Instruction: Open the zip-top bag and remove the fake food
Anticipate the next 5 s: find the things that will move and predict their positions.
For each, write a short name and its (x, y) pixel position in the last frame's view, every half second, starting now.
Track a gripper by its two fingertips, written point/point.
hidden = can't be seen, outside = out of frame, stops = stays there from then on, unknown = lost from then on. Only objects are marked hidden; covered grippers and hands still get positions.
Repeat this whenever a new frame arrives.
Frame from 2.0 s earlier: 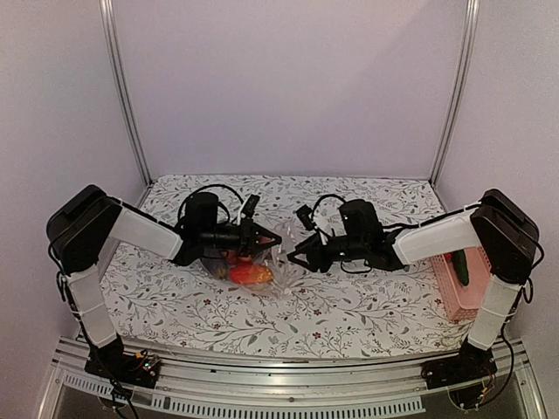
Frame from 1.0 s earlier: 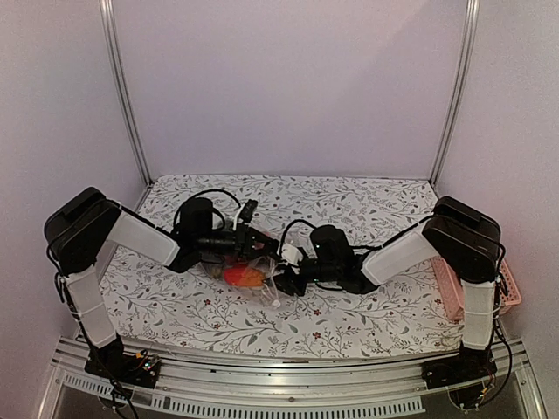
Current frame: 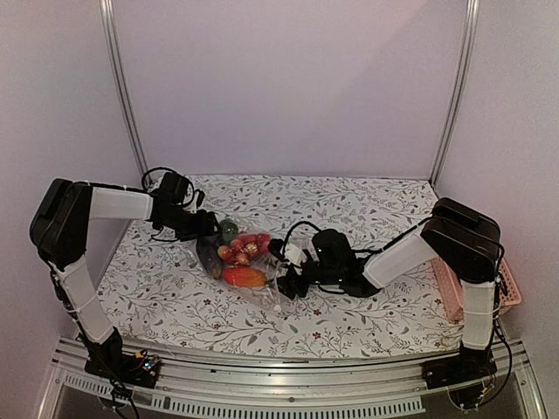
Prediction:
orange-red toy mango: (244, 276) (255, 278) (257, 278) (263, 279) (282, 276) (330, 243) (397, 234) (454, 239) (472, 258) (482, 274) (484, 278)
purple toy eggplant: (210, 257) (214, 263) (217, 266) (218, 266) (218, 265) (216, 263) stops
robot's left gripper: (202, 235)/(221, 231) (217, 244)/(217, 244) (219, 244)/(219, 244) (220, 244)/(220, 244) (214, 244)/(214, 244) stops
robot's right gripper: (266, 284)/(275, 265) (260, 279)/(270, 259) (257, 288)/(264, 266) (266, 292)/(270, 280) (283, 285)/(289, 274) (326, 258)/(334, 250) (403, 223)/(415, 224) (447, 240)/(457, 246) (469, 246)/(479, 256) (463, 238)/(485, 257) (430, 217)/(451, 228)

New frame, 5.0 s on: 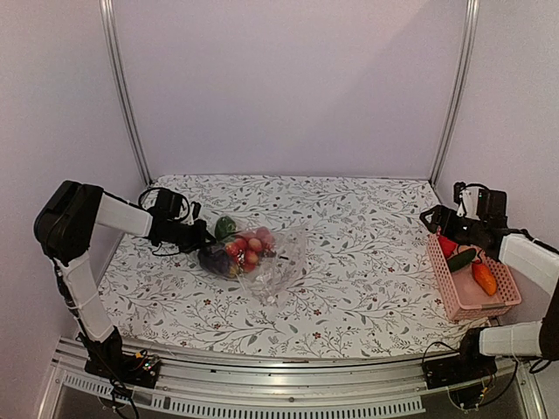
clear zip-top bag: (253, 259) (253, 259) (252, 259) (251, 259) (249, 255) (248, 253) (252, 253) (257, 251) (257, 249) stops
red toy fruit cluster: (250, 250) (250, 250) (251, 250) (251, 249) (252, 248) (252, 247) (264, 249) (276, 248) (281, 244) (290, 242) (306, 238)
purple toy eggplant: (218, 261) (218, 261) (219, 262) (221, 263) (224, 262) (224, 261) (226, 261) (232, 261) stops
robot's right gripper: (421, 216)/(441, 225) (351, 236)/(365, 231) (297, 257)/(306, 243) (285, 265)/(292, 253) (275, 261)/(282, 249) (274, 257)/(275, 255) (287, 262)/(288, 260) (304, 266)/(305, 265) (296, 252)/(298, 250) (308, 260)/(309, 259) (324, 254)/(326, 253)

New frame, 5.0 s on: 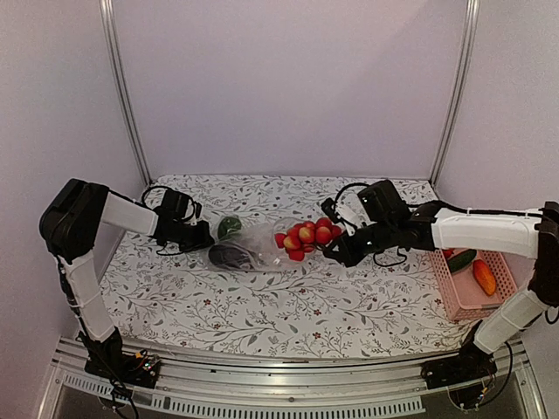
clear zip-top bag: (258, 245) (260, 245) (261, 245) (263, 246) (263, 246) (263, 246) (263, 246) (262, 248) (260, 251) (257, 256) (253, 260)
red toy fruit cluster: (307, 237) (355, 209) (421, 214) hidden (470, 280) (471, 283) (472, 285) (472, 285) (472, 285) (472, 285) hidden
robot's left gripper: (213, 242)/(213, 242) (213, 242)/(213, 242) (216, 242)/(216, 242) (220, 241)/(220, 241) (220, 241)/(220, 241) (220, 240)/(220, 240) (221, 241)/(221, 241) (219, 243)/(219, 243) (218, 243)/(218, 243) (221, 242)/(221, 242) (226, 240)/(226, 240)
robot's right gripper: (326, 253)/(327, 252) (369, 223)/(370, 223) (428, 242)/(430, 243) (468, 254)/(469, 255) (464, 252)/(479, 268) (421, 231)/(444, 243) (363, 221)/(378, 224) (309, 229)/(315, 231) (293, 249)/(295, 250) (273, 262)/(281, 265) (262, 278)/(271, 272)

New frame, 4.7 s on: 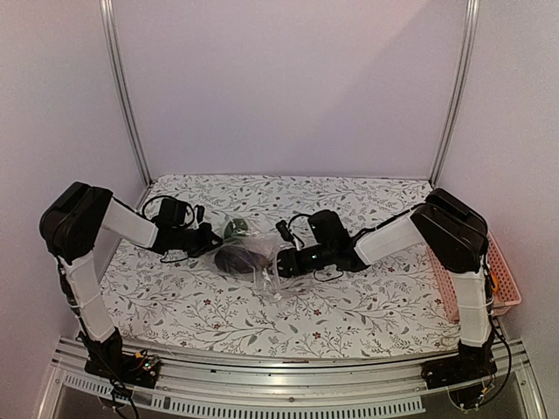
purple toy eggplant: (241, 260) (242, 261) (245, 260) (247, 262) (246, 264) (248, 264) (250, 262) (246, 264) (244, 264) (255, 267) (269, 268)
round green toy vegetable: (236, 230) (239, 230) (244, 230) (257, 232) (257, 232) (257, 232) (257, 232) (257, 233) (257, 234) (250, 232) (241, 229)
robot's left gripper: (223, 242)/(223, 242) (228, 240)/(228, 240) (233, 240)/(233, 240) (245, 240)/(245, 240) (243, 241)/(243, 241) (240, 242)/(240, 242) (241, 242)/(241, 242) (241, 242)/(241, 242) (241, 242)/(241, 242) (236, 243)/(236, 243) (221, 240)/(221, 240)
robot's right gripper: (264, 271)/(273, 270) (259, 282)/(269, 271) (263, 280)/(274, 263) (254, 278)/(262, 257) (256, 279)/(260, 266) (264, 287)/(271, 270) (263, 267)/(271, 256) (256, 271)/(268, 256) (245, 276)/(257, 260) (255, 277)/(264, 265) (273, 283)/(283, 272)

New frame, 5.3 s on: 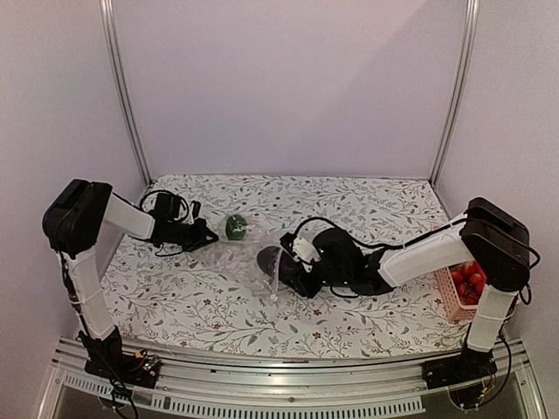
clear zip-top bag: (250, 258) (258, 259) (261, 259) (262, 259) (262, 259) (261, 259) (260, 260) (261, 260) (261, 260) (260, 260) (261, 265)
purple toy eggplant: (281, 266) (329, 254) (395, 221) (452, 227) (471, 244) (476, 252) (477, 255) (477, 255) (477, 255) (477, 255) hidden
round green toy vegetable: (236, 227) (234, 226) (235, 226) (237, 226) (238, 226) (235, 227) (232, 229) (231, 230) (231, 229) (233, 230) (241, 242)
robot's left gripper: (217, 238)/(217, 238) (216, 238)/(216, 238) (217, 237)/(217, 237) (219, 238)/(219, 238) (220, 237)/(220, 237) (219, 238)/(219, 238) (213, 242)/(215, 240) (207, 230)/(218, 222) (214, 220)/(225, 212) (221, 221)/(231, 214) (239, 231)/(239, 231)
robot's right gripper: (284, 279)/(295, 267) (325, 271)/(338, 263) (395, 223)/(410, 224) (441, 229)/(454, 238) (467, 246)/(477, 258) (457, 238)/(478, 262) (434, 217)/(453, 232) (372, 238)/(382, 240) (321, 264)/(328, 258) (300, 271)/(307, 263) (286, 272)/(299, 259)

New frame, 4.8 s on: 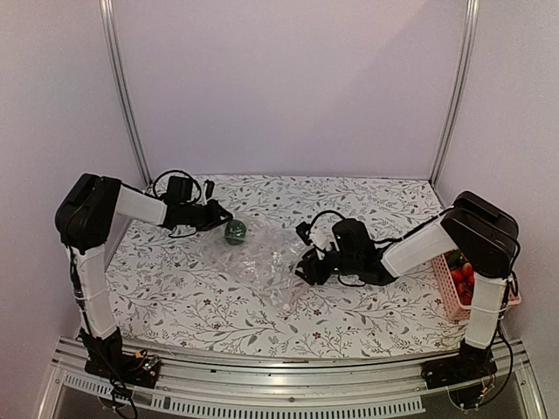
clear zip-top bag: (259, 261) (262, 271) (258, 273) (259, 272) (259, 273) (264, 271) (269, 272) (267, 276) (265, 276) (263, 274) (261, 270)
round green toy vegetable: (235, 232) (248, 253) (256, 263) (263, 270) (270, 269) (282, 266) (288, 266) (287, 278) (285, 277) (296, 270) (318, 257)
robot's left gripper: (231, 218)/(232, 218) (244, 246)/(244, 246) (253, 250)/(253, 250) (267, 249)/(267, 249) (259, 235)/(259, 235) (231, 223)/(231, 223) (231, 227)/(231, 227) (236, 228)/(236, 228) (237, 228)/(237, 228) (230, 225)/(230, 225) (228, 225)/(228, 225)
robot's right gripper: (290, 269)/(302, 258) (281, 277)/(293, 263) (259, 277)/(275, 255) (251, 273)/(269, 251) (258, 272)/(270, 257) (270, 270)/(283, 255) (277, 269)/(290, 253) (274, 282)/(289, 265) (273, 287)/(290, 265) (284, 284)/(294, 270) (294, 287)/(304, 272)

